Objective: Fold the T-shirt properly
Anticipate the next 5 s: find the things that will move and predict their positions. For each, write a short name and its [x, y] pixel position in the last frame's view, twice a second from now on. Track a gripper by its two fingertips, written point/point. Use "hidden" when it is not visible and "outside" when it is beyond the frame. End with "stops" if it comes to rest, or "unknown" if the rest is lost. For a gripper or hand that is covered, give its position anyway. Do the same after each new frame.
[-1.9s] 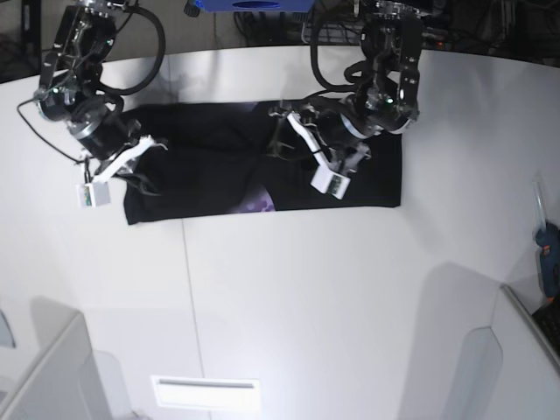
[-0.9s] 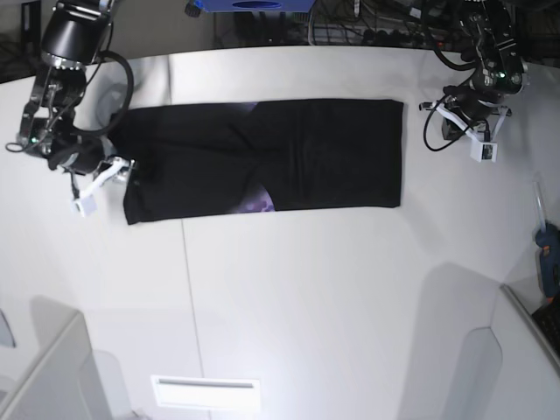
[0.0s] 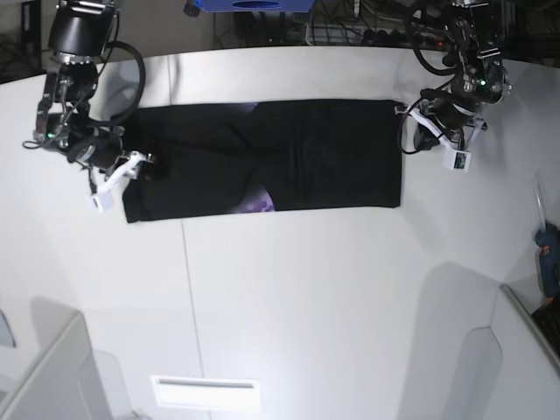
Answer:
black T-shirt with sun print: [262, 159] [245, 157] [254, 159] [272, 159] [287, 158] [295, 158] [302, 157] [302, 157] [303, 157] stops
robot's left gripper: [417, 147]/[417, 147] [373, 152]/[373, 152] [352, 150]/[352, 150] [352, 150]/[352, 150] [353, 150]/[353, 150] [357, 149]/[357, 148] [366, 144]/[366, 144] [396, 138]/[395, 138] [435, 122]/[435, 122] [436, 122]/[436, 122] [432, 126]/[431, 126]
robot's right gripper: [160, 178]/[147, 175] [144, 176]/[142, 176] [152, 196]/[149, 196] [224, 182]/[220, 183] [276, 176]/[273, 177] [298, 174]/[295, 175] [302, 181]/[299, 182] [301, 182]/[298, 183] [306, 177]/[303, 177] [309, 177]/[306, 177] [318, 182]/[315, 182]

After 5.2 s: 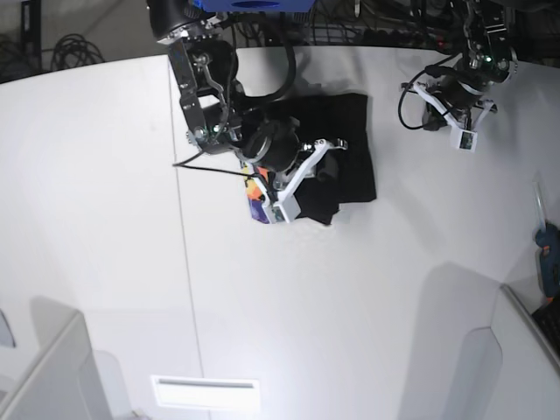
black T-shirt with sun print: [308, 156] [307, 155] [307, 155] [309, 153] [313, 151] [315, 151] [315, 151] [315, 151] [310, 151] [301, 146] [287, 141]
robot's left gripper: [424, 128]/[424, 128] [459, 126]/[459, 126] [485, 115]/[485, 115] [502, 103]/[502, 103] [500, 103]/[500, 103] [466, 108]/[466, 108] [425, 138]/[385, 133] [376, 149]/[341, 145] [344, 153]/[332, 154] [340, 158]/[332, 155] [323, 172]/[318, 164]
robot's right gripper: [330, 180]/[327, 180] [327, 175]/[324, 176] [334, 178]/[315, 179] [370, 168]/[343, 175] [423, 135]/[400, 154] [301, 188]/[301, 188] [266, 173]/[266, 173] [267, 170]/[266, 170] [243, 171]/[243, 171] [193, 170]/[193, 170] [147, 156]/[147, 156]

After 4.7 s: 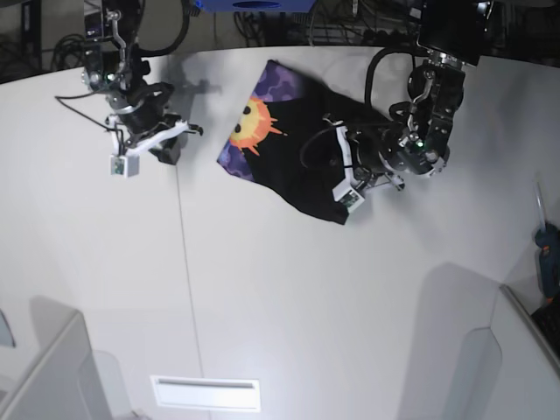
black T-shirt with sun print: [297, 143] [280, 141] [261, 140] [253, 131] [254, 133] stops
robot's left gripper: [337, 162]/[330, 156] [312, 177]/[309, 168] [272, 174]/[271, 165] [252, 166]/[252, 157] [252, 168]/[253, 159] [251, 170]/[252, 159] [252, 213]/[255, 163] [278, 230]/[278, 229] [329, 133]/[328, 133] [353, 46]/[353, 46] outside
robot's right gripper: [171, 169]/[171, 169] [140, 142]/[140, 142] [142, 125]/[142, 125] [185, 116]/[184, 116] [189, 108]/[189, 108] [189, 108]/[189, 108] [189, 108]/[189, 108] [187, 107]/[187, 107] [130, 97]/[129, 97] [119, 33]/[118, 33] outside

